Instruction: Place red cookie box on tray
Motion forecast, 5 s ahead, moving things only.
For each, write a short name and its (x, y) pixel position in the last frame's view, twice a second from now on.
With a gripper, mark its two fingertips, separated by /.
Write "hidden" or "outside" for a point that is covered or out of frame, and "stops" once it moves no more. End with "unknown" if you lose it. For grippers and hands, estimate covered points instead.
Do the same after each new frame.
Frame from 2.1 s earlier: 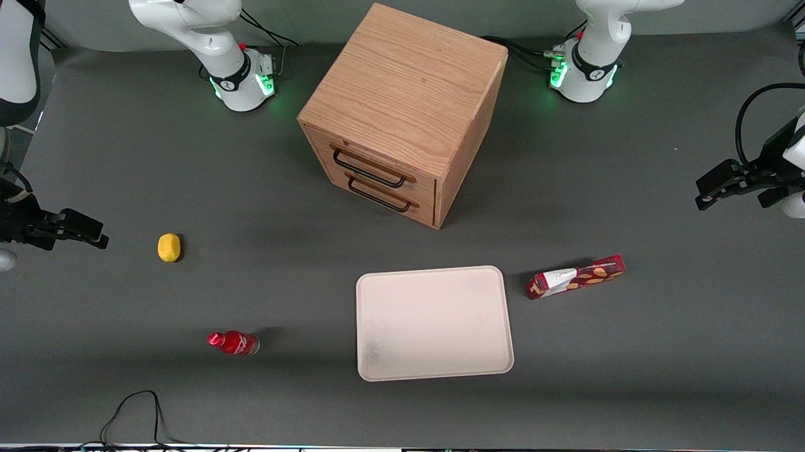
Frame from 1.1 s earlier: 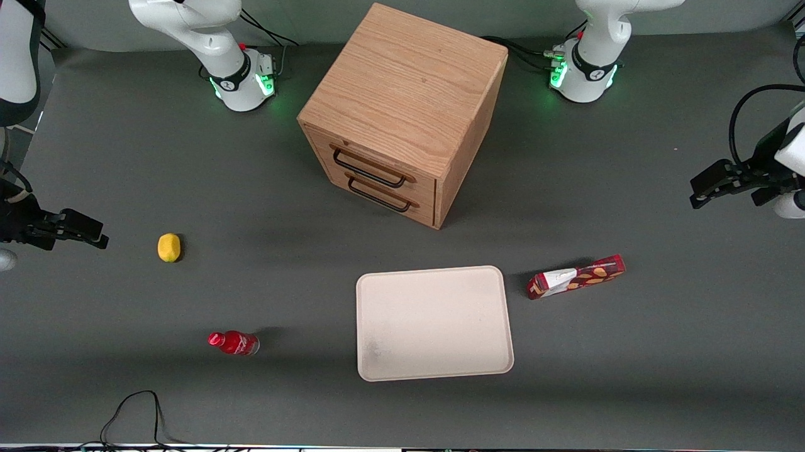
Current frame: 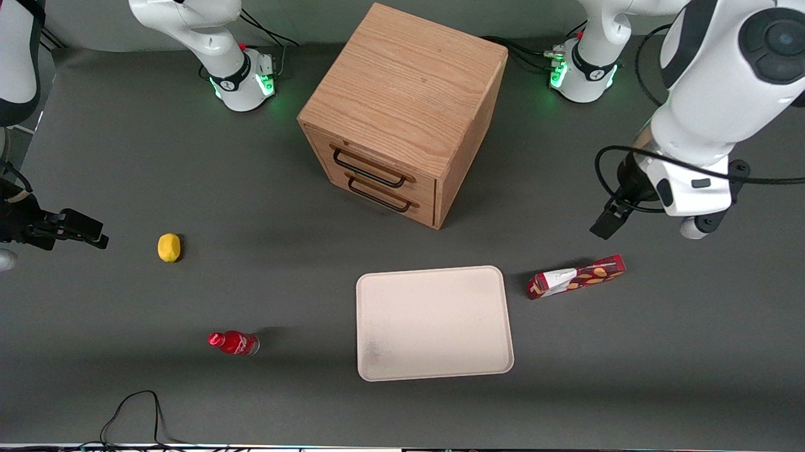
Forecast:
gripper: (595, 232)/(620, 195) (610, 245)/(613, 199) (642, 252)/(630, 205) (630, 264)/(618, 218) (604, 286)/(595, 245) (592, 287)/(583, 249) (581, 283)/(573, 248) (577, 284)/(570, 250) (581, 285)/(574, 253) (580, 275)/(578, 267) (579, 273)/(579, 272)

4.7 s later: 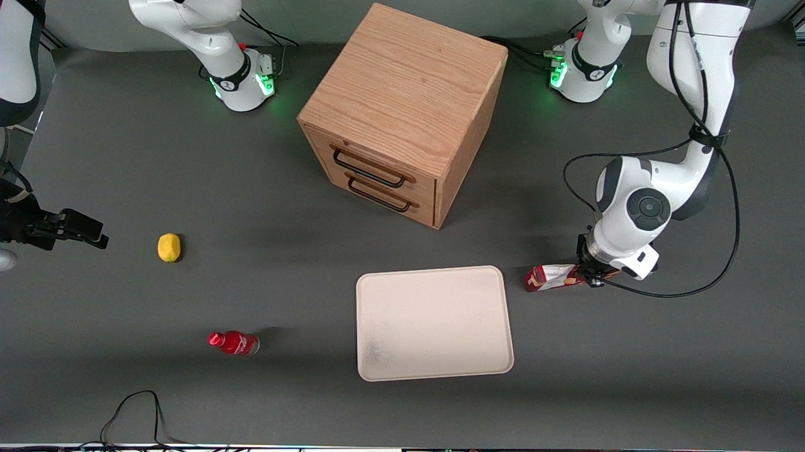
red cookie box: (572, 275) (577, 280) (596, 273) (615, 265) (631, 257) (636, 245) (651, 237) (652, 233) (611, 247) (552, 271) (523, 281)
gripper: (579, 271)/(579, 270) (584, 277)/(583, 275) (610, 273)/(610, 271) (635, 260)/(634, 258) (636, 259)/(636, 257) (638, 248)/(639, 246) (655, 241)/(657, 241) (657, 238)/(659, 238) (614, 250)/(616, 250) (547, 278)/(549, 278) (521, 288)/(523, 288)

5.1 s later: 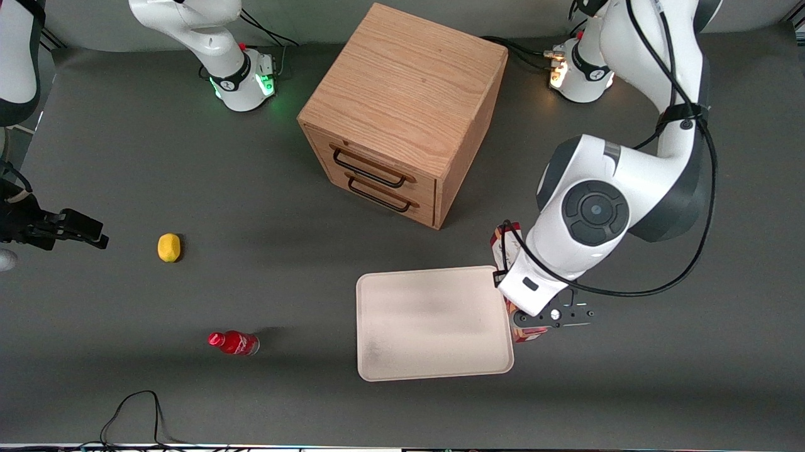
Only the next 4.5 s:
red cookie box: (518, 282) (504, 294) (500, 298) (495, 303) (491, 308) stops
gripper: (519, 288)/(521, 288) (507, 300)/(508, 300) (497, 307)/(498, 307) (490, 312)/(491, 312) (477, 313)/(498, 312) (475, 314)/(514, 311) (500, 276)/(547, 270) (542, 237)/(595, 228) (636, 218)/(692, 214) (696, 192)/(753, 187)

